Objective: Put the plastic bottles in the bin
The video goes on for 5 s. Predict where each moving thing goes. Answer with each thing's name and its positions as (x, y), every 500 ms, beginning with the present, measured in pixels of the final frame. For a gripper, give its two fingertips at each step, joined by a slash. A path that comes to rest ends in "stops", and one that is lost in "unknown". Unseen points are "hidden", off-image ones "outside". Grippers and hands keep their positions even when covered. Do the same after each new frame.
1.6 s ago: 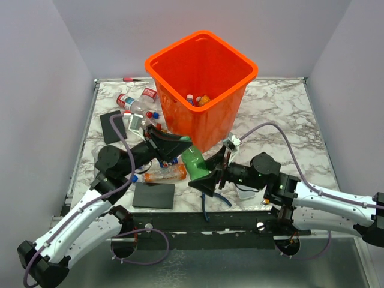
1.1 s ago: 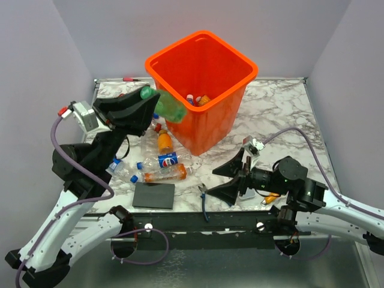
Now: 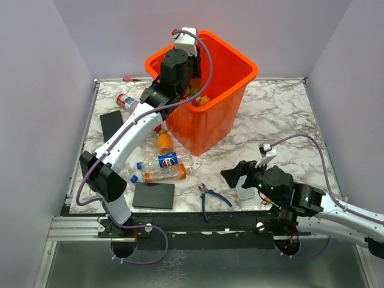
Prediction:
green plastic bottle: (195, 85) (189, 94) (184, 100) (184, 100) (184, 100) (184, 100) (184, 100) hidden hidden hidden hidden
orange bin: (201, 90) (201, 90) (201, 90) (201, 90) (201, 90) (201, 90) (201, 90) (202, 92) (224, 94) (245, 94) (252, 89)
robot's left gripper: (191, 56)/(198, 56) (177, 62)/(202, 63) (122, 94)/(148, 88) (109, 139)/(130, 128) (110, 145)/(128, 133) (111, 144)/(128, 133) stops
robot's right gripper: (221, 171)/(239, 167) (230, 164)/(248, 163) (238, 161)/(254, 159) (242, 134)/(262, 138) (270, 54)/(292, 71) (245, 67)/(263, 82) (239, 75)/(250, 84) (242, 76)/(249, 82) (272, 74)/(277, 79) (308, 78)/(310, 80) (307, 69)/(309, 72)

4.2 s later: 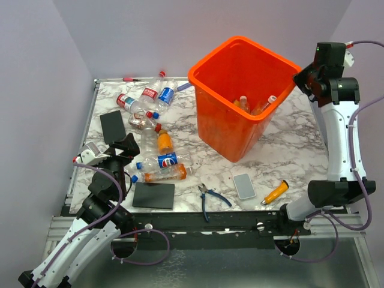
orange bin: (241, 96) (248, 91) (255, 87) stops
robot's left gripper: (113, 144)/(130, 133) (113, 144)/(131, 133) (114, 144)/(131, 133) (114, 145)/(131, 133) (115, 145)/(132, 133) (123, 145)/(143, 135) (138, 152)/(158, 144) (161, 155)/(183, 161) (167, 164)/(187, 173) (167, 167)/(184, 174) (181, 161)/(188, 164)
robot's right gripper: (296, 79)/(297, 80) (310, 75)/(312, 77) (305, 67)/(307, 71) (305, 50)/(317, 72) (268, 120)/(280, 114) (249, 165)/(258, 160) (242, 170)/(251, 170) (238, 163)/(247, 163) (237, 166)/(246, 165) (237, 170)/(246, 168) (238, 172)/(246, 171)

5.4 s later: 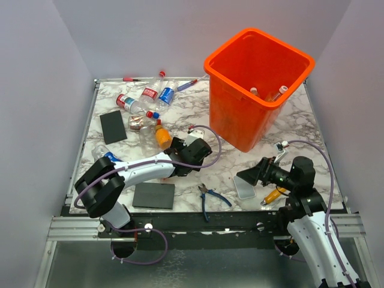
clear bottle with orange label: (170, 167) (175, 165) (182, 151) (193, 139) (195, 131) (174, 122) (174, 124) (175, 125) (176, 126) (204, 95) (266, 55)
robot's left gripper: (175, 154)/(194, 161) (175, 159)/(189, 170) (181, 164)/(184, 167) (190, 137)/(195, 140) (205, 131)/(208, 135) (183, 118)/(187, 122) (177, 125)/(181, 128) (177, 126)/(181, 129) (177, 127)/(182, 130) (160, 117)/(185, 133) (145, 118)/(172, 127)
robot's right gripper: (238, 173)/(247, 172) (238, 174)/(247, 173) (238, 175)/(247, 174) (249, 161)/(258, 152) (252, 100)/(258, 84) (185, 72)/(204, 61) (177, 107)/(196, 93) (173, 109)/(193, 97) (171, 110)/(176, 106) (189, 87)/(196, 83) (303, 8)/(313, 12)

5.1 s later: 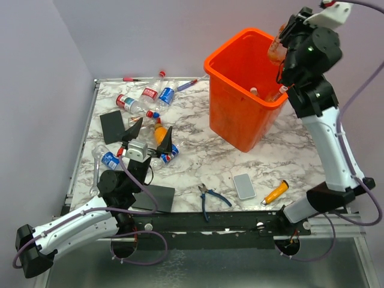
clear bottle with orange label: (278, 47) (244, 73) (250, 83) (262, 94) (265, 97) stops
Pepsi bottle with blue cap: (168, 155) (168, 155) (168, 155) (168, 155) hidden hidden hidden hidden hidden (165, 155) (176, 146)
robot's left gripper: (144, 118)/(172, 126) (145, 118)/(172, 126) (150, 118)/(176, 127) (150, 117)/(177, 120) (170, 142)/(190, 152) (165, 154)/(184, 145) (171, 162)/(178, 143) (161, 160)/(165, 141) (163, 160)/(167, 146) (163, 156)/(165, 151) (172, 154)/(177, 152)
robot's right gripper: (294, 15)/(303, 19) (243, 47)/(261, 53) (247, 54)/(268, 57) (243, 120)/(256, 110) (238, 164)/(242, 149) (236, 169)/(239, 154) (236, 170)/(239, 155) stops

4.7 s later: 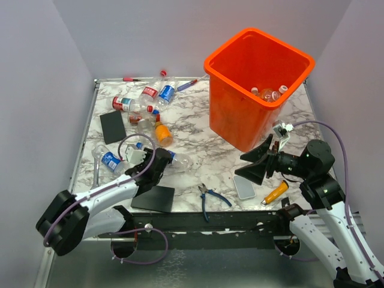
Pepsi bottle with blue cap: (165, 155) (184, 139) (197, 132) (189, 134) (187, 133) (187, 132) (188, 131) (197, 117) (213, 93) (229, 69) (232, 73)
robot's left gripper: (163, 158)/(165, 152) (180, 140)/(186, 140) (195, 133)/(199, 140) (185, 138)/(189, 144) (184, 135)/(189, 142) (184, 135)/(189, 141) (184, 135)/(189, 141) (169, 125)/(188, 141) (133, 121)/(158, 122) (126, 125)/(150, 121) (126, 125)/(150, 121)
robot's right gripper: (236, 170)/(240, 157) (235, 166)/(239, 154) (242, 122)/(251, 109) (194, 112)/(212, 101) (185, 114)/(203, 103) (182, 115)/(194, 107) (182, 113)/(190, 108) (193, 104)/(199, 101) (289, 22)/(299, 23) (245, 42)/(252, 43) (230, 69)/(236, 69)

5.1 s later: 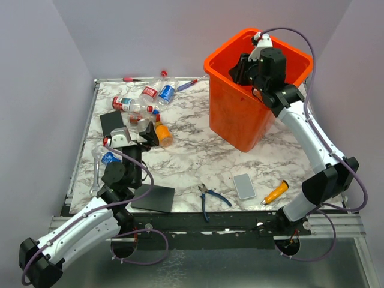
Pepsi bottle with blue cap: hidden (226, 79) (229, 88) stops
clear plastic jar with silver lid: (145, 128) (145, 128) hidden hidden hidden hidden (137, 98) (189, 125) (184, 131) stops
robot's left gripper: (127, 125)/(151, 121) (130, 126)/(154, 123) (137, 121)/(160, 116) (130, 138)/(150, 130) (133, 137)/(151, 130) (138, 138)/(151, 134) (135, 111)/(150, 106) (184, 122)/(195, 135) (182, 128)/(192, 144) (179, 127)/(190, 142) (179, 128)/(190, 143)
robot's right gripper: (230, 72)/(236, 71) (229, 58)/(249, 58) (227, 106)/(239, 97) (233, 147)/(239, 131) (236, 157)/(240, 139) (236, 158)/(240, 140) (234, 147)/(238, 129) (206, 119)/(214, 104) (182, 120)/(197, 108) (179, 123)/(191, 115) (180, 122)/(190, 116)

